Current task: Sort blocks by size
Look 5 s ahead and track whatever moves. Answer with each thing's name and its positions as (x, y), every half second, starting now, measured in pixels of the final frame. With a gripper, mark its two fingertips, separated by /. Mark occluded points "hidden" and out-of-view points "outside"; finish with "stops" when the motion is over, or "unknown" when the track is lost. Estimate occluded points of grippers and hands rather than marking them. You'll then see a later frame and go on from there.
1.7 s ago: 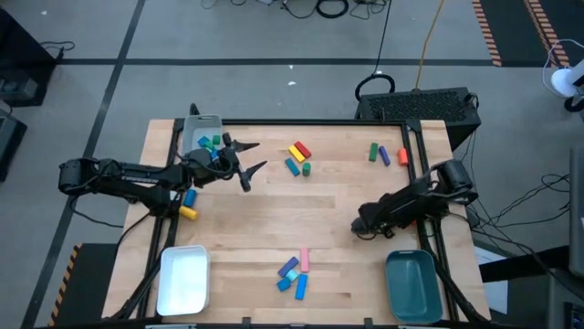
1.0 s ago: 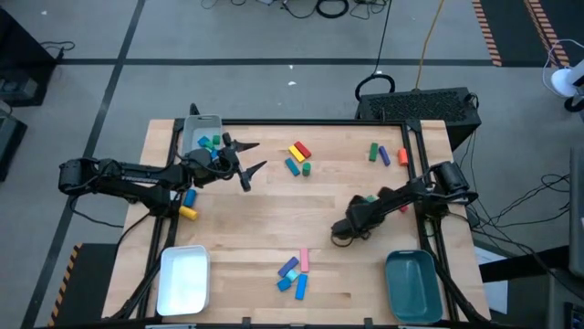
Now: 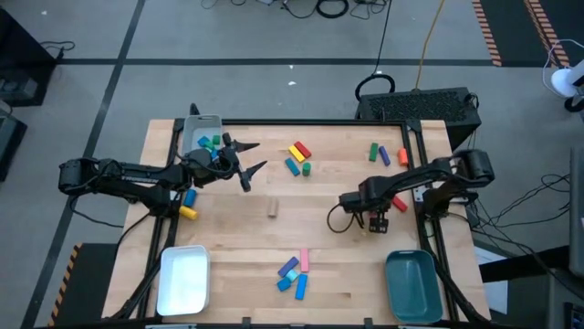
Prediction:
natural wood cylinder: (273, 207) (237, 204) (211, 201) (201, 199) (194, 198) (194, 198) hidden hidden hidden hidden hidden
small red block: hidden hidden hidden hidden (360, 212) hidden (299, 201) (293, 198) (292, 198) (292, 198) (290, 190)
robot's left gripper: (260, 145)/(267, 161) (260, 145)/(267, 162) (264, 155)/(269, 172) (264, 155)/(269, 172) (264, 155)/(269, 172) (273, 168)/(276, 186) (285, 191)/(285, 208) (295, 191)/(296, 209) (296, 191)/(297, 204) stops
robot's right gripper: (382, 219)/(383, 201) (377, 217)/(378, 209) (374, 220)/(376, 212) (357, 216)/(359, 201) (363, 215)/(364, 204) (327, 215)/(327, 209) (293, 205)/(293, 199) (289, 202)/(289, 196) (289, 202)/(289, 196) (289, 199)/(290, 193) (288, 193)/(291, 183)

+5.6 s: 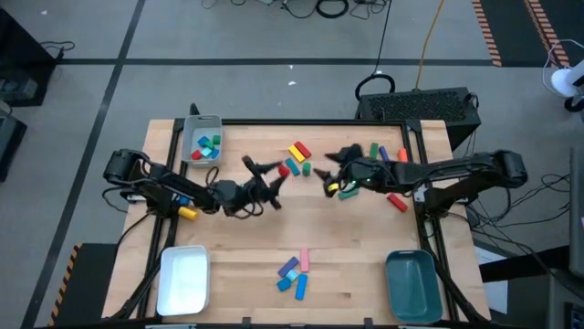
small red block: (283, 170) (251, 133) hidden hidden hidden hidden (216, 144) stops
robot's left gripper: (283, 161)/(289, 171) (248, 125)/(257, 131) (218, 132)/(228, 136) (210, 139)/(220, 140) (212, 141)/(228, 146) (244, 151)/(255, 163) (263, 202)/(265, 221) (264, 244)/(262, 265) (263, 260)/(261, 281) stops
robot's right gripper: (314, 169)/(325, 156) (325, 175)/(337, 162) (325, 178)/(336, 164) (324, 182)/(334, 168) (312, 211)/(317, 195) (305, 226)/(304, 207) (299, 265)/(293, 246) (289, 292)/(282, 273) (286, 291)/(282, 278) (290, 294)/(286, 283) (294, 294)/(291, 287)

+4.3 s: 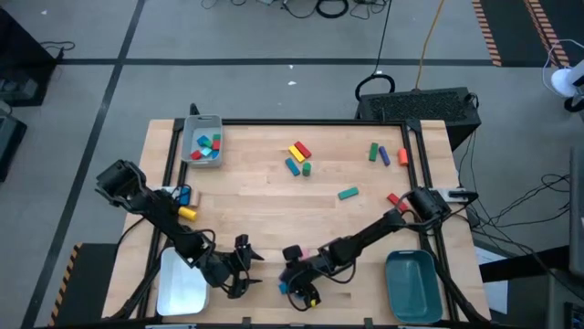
small blue block: (285, 287) (287, 289) (287, 288) (275, 272) (270, 268) (267, 268) (266, 271) (265, 271) (256, 256) (238, 220) (219, 185)
robot's left gripper: (264, 261)/(262, 282) (265, 262)/(263, 283) (266, 262)/(263, 282) (270, 260)/(266, 281) (274, 258)/(270, 271) (273, 255)/(271, 267) (272, 263)/(270, 273) (273, 266)/(270, 278) (272, 266)/(271, 271) (258, 245)/(258, 252) (224, 178)/(228, 182)
robot's right gripper: (289, 292)/(285, 282) (293, 293)/(290, 285) (291, 290)/(288, 283) (277, 273)/(275, 265) (272, 270)/(271, 262) (266, 273)/(265, 266) (266, 272)/(264, 265) (264, 267)/(263, 260) (264, 268)/(262, 260) (264, 251)/(265, 241) (279, 250)/(280, 240)

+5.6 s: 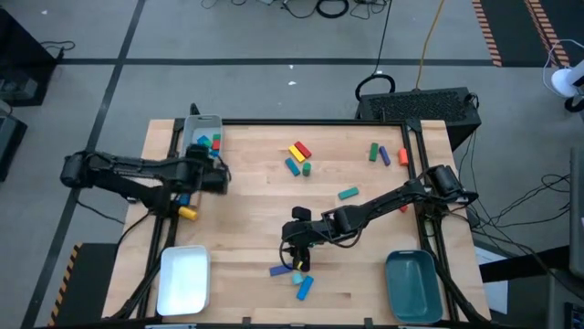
small light teal block: (297, 278) (297, 278) (297, 278) (297, 278) (297, 278) (298, 279) hidden hidden (297, 238) (297, 235) (297, 228)
robot's left gripper: (201, 153)/(206, 154) (207, 140)/(212, 142) (209, 144)/(214, 146) (211, 144)/(219, 147) (227, 140)/(235, 145) (253, 165)/(257, 174) (259, 188)/(263, 199) (271, 207)/(273, 218) (281, 219)/(286, 227) (290, 221)/(293, 229) (290, 219)/(294, 226)
robot's right gripper: (281, 249)/(282, 239) (285, 252)/(286, 242) (288, 255)/(289, 244) (289, 258)/(289, 244) (295, 271)/(293, 259) (299, 284)/(296, 271) (300, 282)/(297, 271) (299, 273)/(298, 266) (299, 245)/(299, 238) (298, 237)/(300, 230) (298, 229)/(300, 223)

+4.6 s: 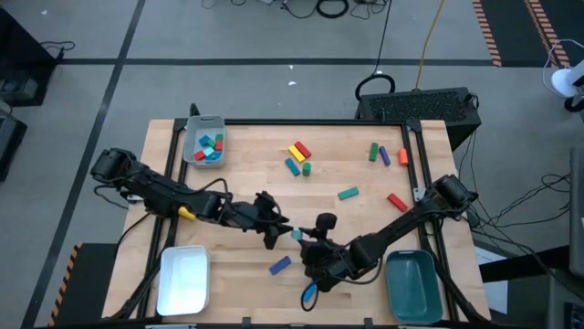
small light teal block: (297, 234) (297, 227) (295, 226) (293, 225) (292, 220) (291, 218) (277, 207) hidden hidden hidden hidden
robot's left gripper: (289, 220)/(293, 228) (291, 220)/(294, 227) (297, 225)/(301, 233) (298, 228)/(300, 231) (297, 222)/(298, 225) (295, 218)/(297, 221) (281, 206)/(283, 209) (249, 202)/(252, 205) (219, 187)/(223, 190) (209, 159)/(213, 161) (208, 141)/(212, 142)
robot's right gripper: (298, 236)/(300, 229) (298, 228)/(300, 221) (294, 229)/(297, 222) (295, 228)/(297, 222) (305, 231)/(312, 217) (321, 217)/(328, 204) (320, 214)/(327, 202) (327, 211)/(333, 199) (318, 213)/(323, 201) (308, 210)/(314, 198) (309, 206)/(314, 194)

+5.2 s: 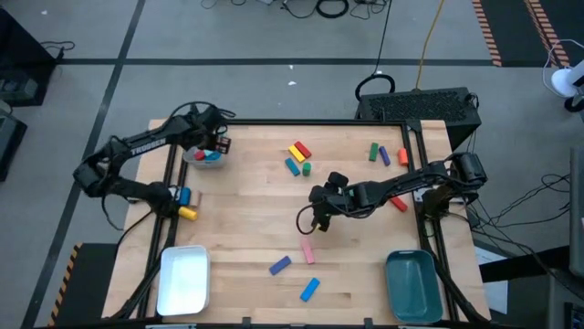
purple cylinder: (384, 155) (384, 155) (384, 155) (384, 155) (384, 155) (384, 155) hidden hidden (320, 177) (308, 186) (304, 188)
robot's left gripper: (207, 141)/(211, 142) (210, 139)/(218, 142) (232, 119)/(240, 124) (264, 130)/(269, 138) (275, 143)/(279, 152) (276, 145)/(279, 154) (277, 148)/(281, 157) (287, 160)/(289, 170) (295, 171)/(296, 183) (305, 172)/(306, 188) (306, 183)/(306, 188)
robot's right gripper: (313, 205)/(317, 193) (324, 198)/(329, 187) (354, 162)/(363, 153) (375, 153)/(385, 146) (383, 161)/(391, 157) (383, 163)/(388, 160) (383, 162)/(385, 161) (363, 163)/(364, 162) (323, 181)/(324, 180) (310, 191)/(310, 189) (306, 193)/(307, 191)

